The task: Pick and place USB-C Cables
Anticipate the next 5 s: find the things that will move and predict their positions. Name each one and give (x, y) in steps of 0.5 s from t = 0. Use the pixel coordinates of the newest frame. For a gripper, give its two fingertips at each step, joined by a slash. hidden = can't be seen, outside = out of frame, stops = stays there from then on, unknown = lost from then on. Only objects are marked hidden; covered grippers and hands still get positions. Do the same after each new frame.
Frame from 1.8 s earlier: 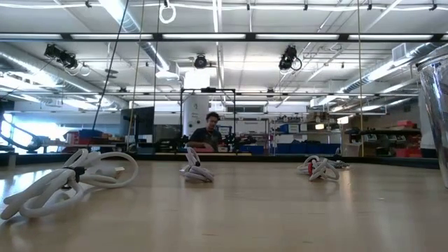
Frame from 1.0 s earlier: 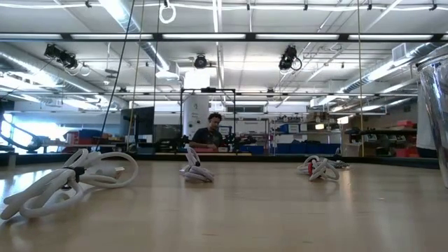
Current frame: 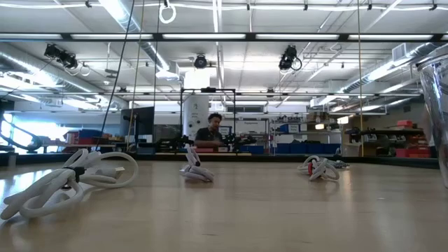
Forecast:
robot's left gripper: outside outside outside outside outside outside outside outside outside (95, 24)/(90, 9) (4, 142)/(18, 143)

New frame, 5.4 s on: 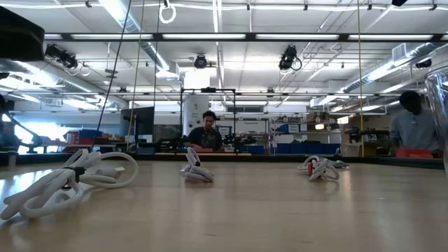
robot's right gripper: (402, 1)/(398, 7) (408, 28)/(403, 30) (411, 34)/(404, 35) (420, 35)/(413, 36) (419, 33)/(412, 35) (341, 15)/(342, 20) outside outside outside outside outside

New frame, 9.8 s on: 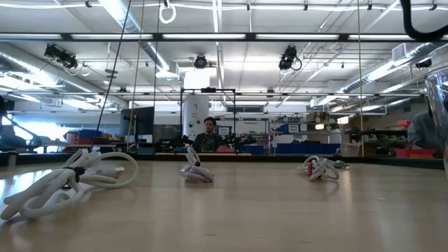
white coiled cable with black tie: (69, 183) (69, 183) (69, 183) (69, 183) (69, 183) (69, 183) (69, 183) (70, 183) (74, 182) (83, 181) (106, 178)
robot's left gripper: outside outside outside outside outside outside (108, 37)/(117, 31) (91, 146)/(105, 134) (36, 169)/(45, 159) (93, 158)/(102, 150) (126, 154)/(135, 148)

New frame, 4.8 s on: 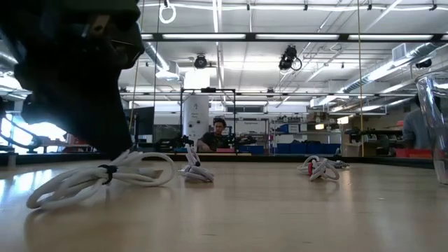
white coiled cable with black tie: (102, 178) (112, 177) (113, 179) (113, 179) (101, 181) (100, 174) (98, 172) (82, 173) (84, 167) (126, 147) hidden
robot's left gripper: (118, 155)/(127, 148) (130, 154)/(138, 148) (120, 154)/(130, 144) (138, 148)/(147, 139) (132, 158)/(136, 151) (144, 151)/(145, 150) (133, 153)/(133, 153) (100, 169)/(100, 169) (98, 176)/(97, 175) (148, 142)/(148, 141) outside

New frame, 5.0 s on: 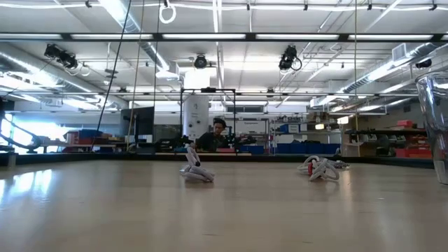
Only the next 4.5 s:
robot's right gripper: outside outside outside outside outside (314, 21)/(314, 24) outside outside outside outside

